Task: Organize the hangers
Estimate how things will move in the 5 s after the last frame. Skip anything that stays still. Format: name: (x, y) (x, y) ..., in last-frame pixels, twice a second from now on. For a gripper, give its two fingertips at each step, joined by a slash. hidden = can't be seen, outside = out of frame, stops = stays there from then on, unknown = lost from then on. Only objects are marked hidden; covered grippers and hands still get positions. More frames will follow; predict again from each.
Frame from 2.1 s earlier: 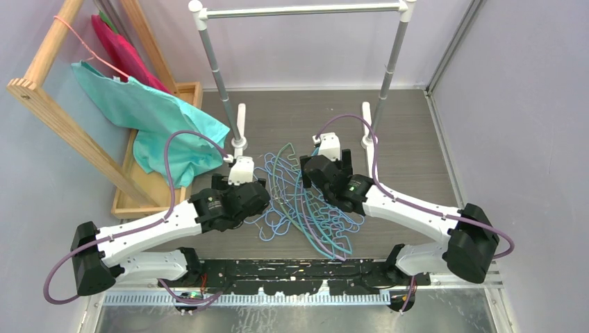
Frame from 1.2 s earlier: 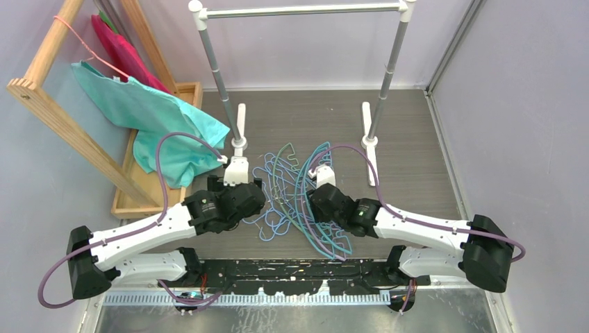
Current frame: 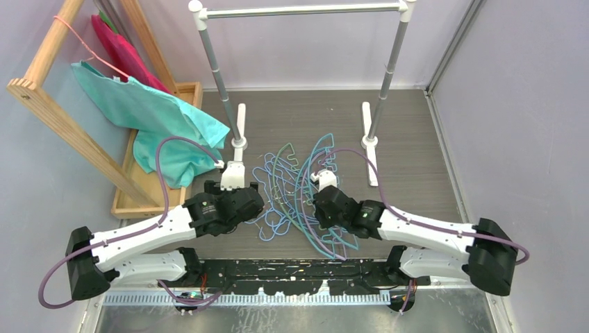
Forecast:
blue plastic notched hanger: (328, 191) (305, 122) (287, 67) (306, 57) (318, 55) (323, 65) (326, 61) (326, 58) (325, 66) (323, 68) (314, 66)
blue plastic notched hanger: (316, 202) (316, 202) (316, 202) (316, 202) (316, 202) (316, 202) (316, 202) (316, 202) (316, 202) (318, 200) (336, 181)
robot's left gripper: (219, 200)/(249, 202) (219, 202)/(249, 203) (216, 206)/(245, 207) (214, 207)/(243, 208) (212, 208)/(242, 209) (214, 209)/(243, 210) (217, 210)/(245, 211) (219, 212)/(247, 213) (216, 216)/(245, 216) stops
robot's right gripper: (317, 214)/(318, 214) (285, 141)/(287, 140) (268, 89)/(269, 88) (288, 62)/(289, 63) (306, 61)/(307, 62) (314, 89)/(330, 96) (335, 152)/(355, 153) (306, 227)/(318, 218) (301, 229)/(306, 225) (306, 230)/(307, 230) (316, 205)/(317, 205)

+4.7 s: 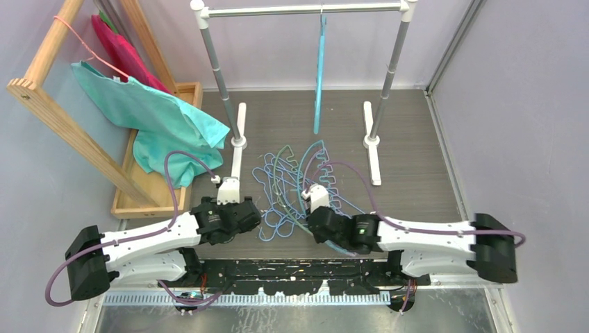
blue plastic notched hanger: (319, 70) (309, 63) (311, 63) (312, 64) (311, 66) (313, 67) (317, 69) (318, 69) (322, 69) stops
blue plastic notched hanger: (320, 198) (351, 164) (351, 136) (350, 108) (344, 94) (343, 80) (347, 67) (349, 67) (351, 71) (354, 70) (355, 68)
robot's right gripper: (311, 225)/(311, 225) (334, 196)/(335, 196) (348, 158)/(349, 158) (322, 146)/(324, 146) (327, 121)/(328, 121) (322, 105)/(323, 105) (331, 83)/(332, 83) (340, 75)/(341, 76) (349, 97)/(364, 100) (347, 173)/(360, 174) (311, 223)/(322, 217)

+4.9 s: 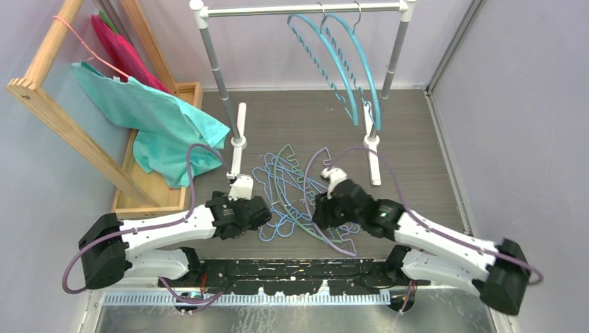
purple plastic notched hanger: (327, 203) (327, 202) (318, 184) (285, 152) (262, 102) (240, 76) (237, 66) (237, 63) (238, 70) (244, 77) (251, 65)
robot's right gripper: (313, 219)/(325, 213) (306, 216)/(315, 212) (307, 204)/(307, 204) (268, 159)/(269, 159) (247, 112)/(247, 112) (223, 86)/(224, 86) (221, 59)/(221, 59) (226, 55)/(227, 55) (226, 60)/(237, 66) (252, 126)/(272, 123) (291, 205)/(307, 196)

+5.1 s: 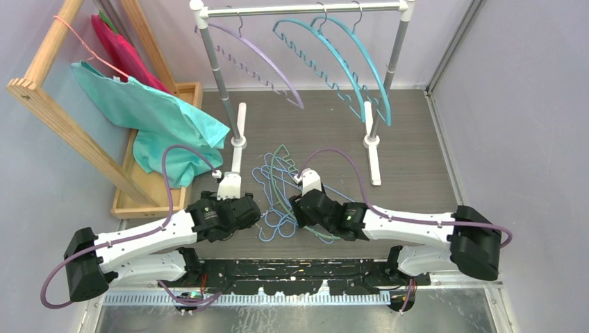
blue plastic notched hanger: (323, 64) (323, 66) (324, 68) (317, 70) (316, 68) (314, 65) (311, 62) (313, 62) (312, 64) (316, 67) (318, 69)
blue plastic notched hanger: (355, 65) (350, 68) (349, 70) (343, 69) (345, 67) (344, 66) (341, 63) (343, 64) stops
purple plastic notched hanger: (252, 63) (246, 77) (239, 67) (243, 70) (238, 69) (241, 76) (247, 74) (246, 75) (242, 77) (241, 74) (238, 72)
green plastic notched hanger: (299, 196) (299, 196) (298, 192) (298, 186) (282, 174) (274, 156) (274, 142) (271, 144) (271, 155) (263, 157) (255, 116)
robot's right gripper: (296, 212)/(311, 204) (292, 220)/(302, 214) (293, 218)/(294, 217) (288, 204)/(289, 204) (272, 194)/(272, 194) (262, 176)/(263, 175) (261, 154)/(262, 154) (261, 157)/(261, 157) (264, 167)/(264, 167) (256, 171)/(256, 171) (242, 127)/(242, 127)

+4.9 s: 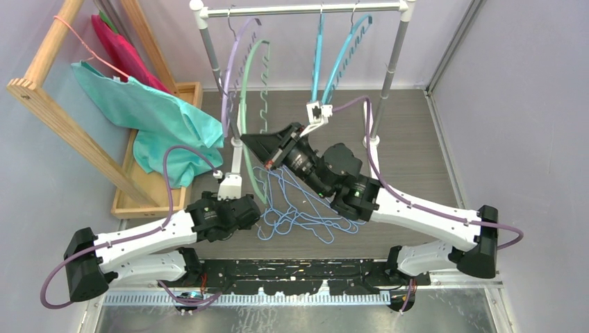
blue plastic notched hanger: (318, 69) (319, 69) (322, 69) (322, 69) (327, 68) (324, 61) (326, 61) (325, 63) (328, 57) (338, 58) (354, 56)
blue plastic notched hanger: (344, 67) (345, 69) (350, 70) (350, 68) (351, 67) (357, 66) (353, 63) (356, 63) (357, 61) (358, 63) (368, 58)
purple plastic notched hanger: (238, 72) (237, 70) (239, 68) (235, 68) (239, 73) (244, 77) (246, 72) (249, 67) (271, 53) (303, 61) (335, 60)
green plastic notched hanger: (254, 120) (266, 83) (271, 67) (273, 68) (277, 73) (281, 72) (283, 70) (284, 64) (302, 57) (325, 61) (348, 60)
robot's right gripper: (244, 134)/(244, 134) (251, 86)/(252, 86) (259, 67)/(259, 67) (266, 64)/(270, 67) (271, 72)/(283, 76) (220, 75)/(247, 67) (197, 86)/(223, 72) (182, 79)/(211, 61) (219, 51)/(248, 37) (259, 47)/(290, 39) (307, 42)/(340, 43)

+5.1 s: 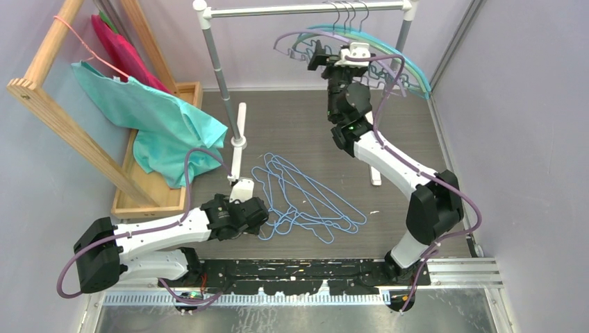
blue plastic notched hanger: (359, 55) (386, 55) (405, 55) (399, 55) (398, 56) stops
blue plastic notched hanger: (372, 55) (396, 52) (414, 54) (407, 55) stops
purple plastic notched hanger: (342, 59) (364, 56) (384, 62) (370, 60) stops
green plastic notched hanger: (353, 59) (379, 57) (399, 62) (383, 62) stops
white and grey clothes rack: (306, 85) (307, 85) (323, 86) stops
robot's right gripper: (320, 41)/(353, 44) (361, 42)/(392, 52) (385, 48)/(415, 62) (351, 70)/(381, 69) (334, 94)/(360, 79) (292, 176)/(303, 165) (302, 216)/(309, 209) (303, 217)/(311, 210) (306, 212)/(306, 212) (295, 213)/(299, 210) (289, 216)/(294, 213)

